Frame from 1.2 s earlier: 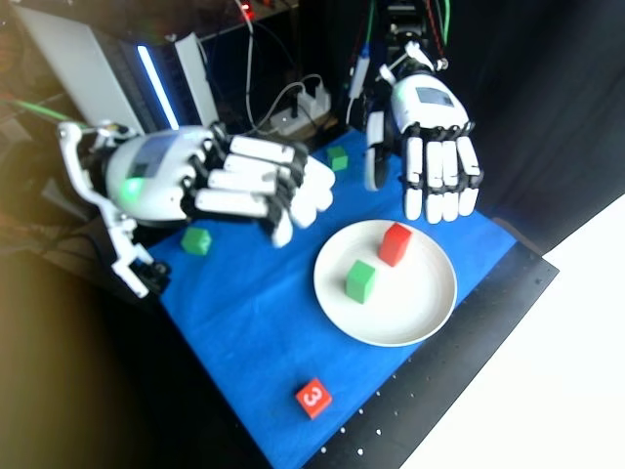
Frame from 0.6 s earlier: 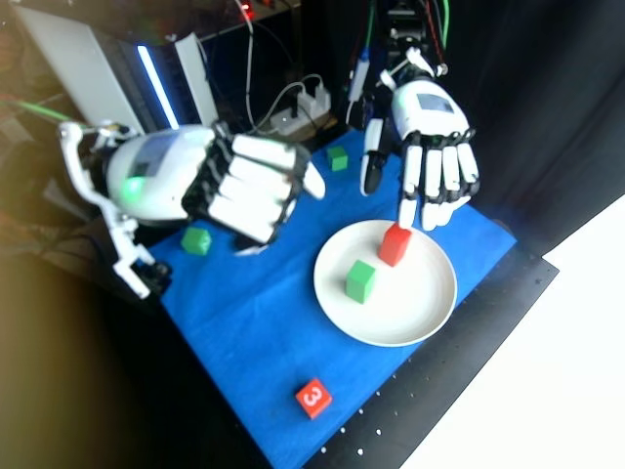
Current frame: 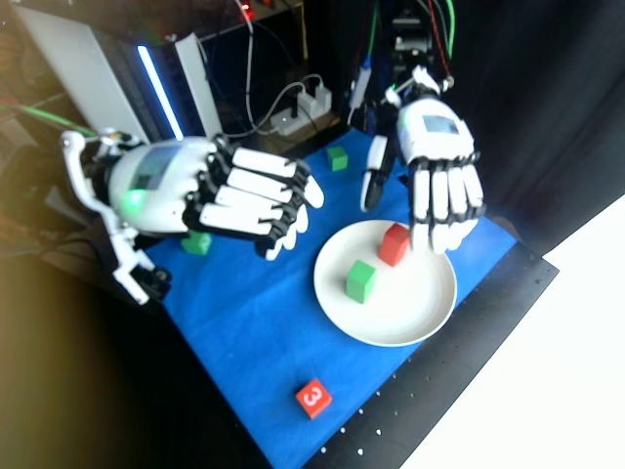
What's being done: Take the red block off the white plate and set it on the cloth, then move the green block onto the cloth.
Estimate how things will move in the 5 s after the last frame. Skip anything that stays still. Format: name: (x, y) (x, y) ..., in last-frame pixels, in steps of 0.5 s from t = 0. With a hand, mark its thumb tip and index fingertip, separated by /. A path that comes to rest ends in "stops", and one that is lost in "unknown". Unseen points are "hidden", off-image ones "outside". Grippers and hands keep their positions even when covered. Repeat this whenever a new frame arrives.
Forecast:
red rectangular block: (394, 244) (394, 244) (394, 244) (395, 237) (397, 204) (373, 163) (350, 160) (342, 171) (343, 177) (343, 183) (344, 186)
left robot hand: (273, 193)/(318, 204) (273, 194)/(318, 205) (273, 194)/(317, 205) (273, 195)/(315, 207) (273, 195)/(315, 207) (272, 199)/(314, 211) (270, 203)/(312, 216) (276, 207)/(318, 219) (286, 213)/(329, 225) (296, 219)/(340, 230) (310, 232)/(352, 243)
right robot hand: (367, 207)/(419, 249) (373, 220)/(412, 260) (379, 234)/(405, 272) (385, 228)/(405, 252) (389, 192)/(407, 221) (363, 153)/(376, 175) (341, 151)/(349, 173) (340, 152)/(359, 176) (349, 144)/(389, 169) (359, 136)/(419, 162) (364, 133)/(431, 159)

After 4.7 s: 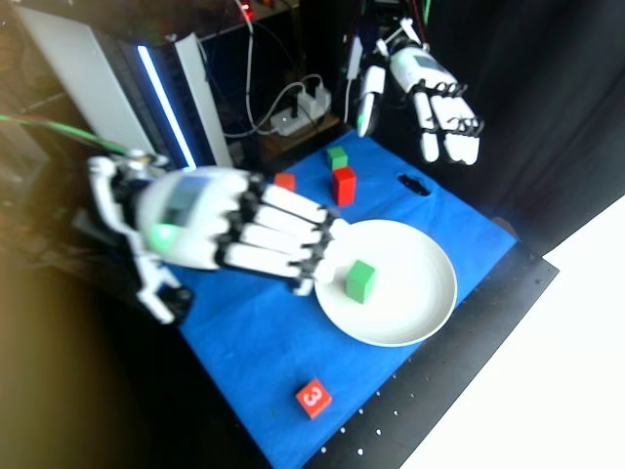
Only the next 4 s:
green rectangular block: (360, 281) hidden hidden hidden hidden hidden (303, 228) (270, 232) (263, 235)
left robot hand: (300, 222)/(345, 233) (317, 238)/(356, 251) (334, 255)/(367, 269) (352, 272)/(379, 287) (340, 257)/(368, 268) (329, 243)/(356, 248) (290, 216)/(317, 225) (259, 220)/(284, 230) (252, 225)/(276, 235)

